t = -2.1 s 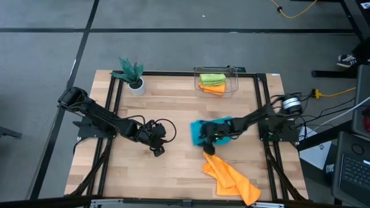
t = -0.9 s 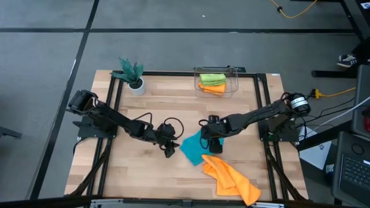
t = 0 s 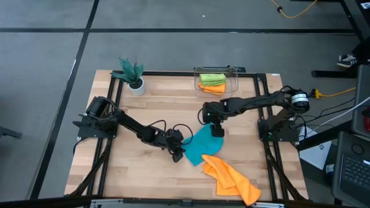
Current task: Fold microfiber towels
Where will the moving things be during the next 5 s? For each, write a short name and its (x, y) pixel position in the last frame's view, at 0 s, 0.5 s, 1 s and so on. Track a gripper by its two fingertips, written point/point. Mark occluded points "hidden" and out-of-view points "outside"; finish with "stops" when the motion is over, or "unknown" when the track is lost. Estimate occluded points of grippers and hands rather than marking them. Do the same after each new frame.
teal microfiber towel: (202, 143) (202, 143) (202, 143) (202, 143) (199, 141) (188, 136) (171, 128) (175, 157) (170, 141) (168, 135) (169, 141)
robot's left gripper: (181, 145)/(184, 151) (180, 146)/(182, 152) (179, 144)/(181, 150) (180, 143)/(180, 146) (180, 147)/(180, 147) (168, 136)/(168, 136) (149, 139)/(149, 140) (144, 156)/(144, 156) (143, 134)/(143, 134) (139, 129)/(139, 129) (146, 146)/(146, 146)
robot's right gripper: (210, 128)/(210, 120) (211, 126)/(211, 118) (211, 126)/(211, 120) (211, 125)/(211, 121) (211, 123)/(211, 123) (199, 123)/(199, 123) (194, 123)/(194, 122) (195, 133)/(195, 133) (180, 115)/(180, 115) (180, 109)/(180, 109) (188, 128)/(188, 128)

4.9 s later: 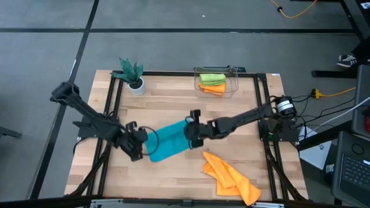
teal microfiber towel: (169, 140) (170, 141) (171, 142) (172, 143) (172, 143) (165, 151) (167, 151) stops
robot's left gripper: (144, 142)/(144, 142) (150, 155)/(150, 155) (149, 154)/(150, 159) (150, 139)/(151, 144) (152, 134)/(153, 139) stops
robot's right gripper: (186, 125)/(186, 125) (194, 138)/(194, 138) (196, 151)/(194, 145) (178, 137)/(181, 131) (166, 137)/(169, 134) (161, 157)/(160, 153) (161, 155)/(159, 152) (155, 146)/(155, 141) (163, 140)/(165, 136) (171, 136)/(173, 132) (167, 140)/(168, 135)

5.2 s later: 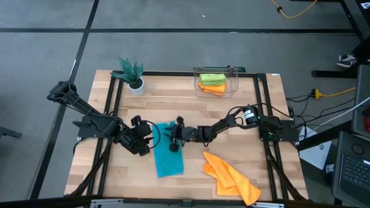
teal microfiber towel: (168, 149) (168, 149) (168, 149) (168, 149) (168, 149) (168, 149) (166, 151) (168, 151) (167, 154) (168, 162) (168, 155)
robot's left gripper: (153, 132)/(154, 138) (155, 139)/(156, 145) (162, 162)/(161, 170) (161, 171)/(159, 180) (163, 174)/(161, 182) (162, 174)/(160, 182) (161, 175)/(158, 183) (161, 173)/(159, 179) (162, 180)/(162, 180) (162, 183)/(162, 183) (160, 161)/(160, 161)
robot's right gripper: (163, 134)/(164, 129) (169, 140)/(170, 135) (183, 157)/(182, 152) (181, 171)/(179, 161) (183, 179)/(179, 169) (184, 178)/(180, 170) (184, 177)/(181, 170) (183, 174)/(182, 171) (182, 174)/(182, 174) (183, 176)/(183, 176) (178, 154)/(178, 154)

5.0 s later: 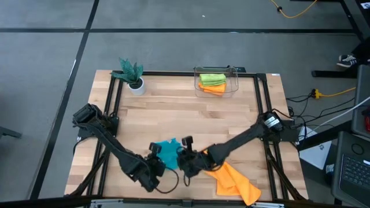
robot's left gripper: (160, 161)/(160, 161) (158, 153)/(158, 153) (159, 146)/(158, 150) (151, 138)/(151, 143) (143, 136)/(143, 141) (148, 148)/(149, 154) (159, 159)/(158, 165) (161, 165)/(160, 171) (160, 166)/(159, 173) (160, 165)/(159, 172) (162, 163)/(161, 170)
robot's right gripper: (178, 154)/(178, 154) (176, 145)/(176, 145) (176, 144)/(176, 141) (176, 141)/(176, 133) (204, 138)/(203, 131) (209, 152)/(208, 145) (185, 165)/(184, 158) (182, 166)/(180, 159) (180, 164)/(179, 157) (176, 166)/(174, 157) (178, 170)/(175, 159)

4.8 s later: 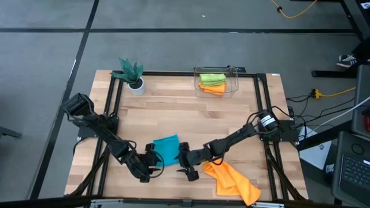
teal microfiber towel: (168, 151) (168, 151) (168, 151) (168, 152) (168, 154) (170, 158) (172, 163) (176, 169) (174, 160) (174, 164) (175, 170)
robot's left gripper: (162, 163)/(161, 170) (161, 162)/(160, 169) (161, 162)/(160, 169) (159, 163)/(158, 170) (159, 163)/(158, 170) (159, 164)/(159, 166) (163, 176)/(163, 176) (166, 181)/(166, 181) (167, 174)/(167, 174) (166, 175)/(166, 175) (166, 171)/(166, 171)
robot's right gripper: (177, 171)/(174, 160) (180, 170)/(178, 159) (180, 169)/(178, 159) (182, 168)/(180, 158) (182, 168)/(180, 158) (181, 163)/(181, 160) (185, 170)/(185, 170) (189, 179)/(189, 179) (186, 168)/(186, 167) (189, 174)/(189, 174) (187, 172)/(187, 171)

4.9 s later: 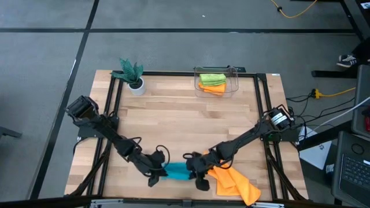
robot's left gripper: (167, 177)/(167, 177) (166, 167)/(166, 167) (166, 166)/(166, 169) (168, 159)/(168, 162) (173, 171)/(172, 174) (173, 162)/(173, 166) (169, 167)/(169, 171) (170, 168)/(170, 171) (169, 167)/(168, 171) (164, 160)/(163, 164) (164, 159)/(163, 163)
robot's right gripper: (190, 180)/(190, 180) (185, 165)/(185, 164) (185, 164)/(185, 163) (186, 164)/(186, 164) (186, 164)/(186, 164) (186, 164)/(186, 164) (186, 164)/(186, 161) (182, 160)/(183, 155) (179, 171)/(178, 165) (170, 167)/(170, 162) (170, 174)/(168, 169)

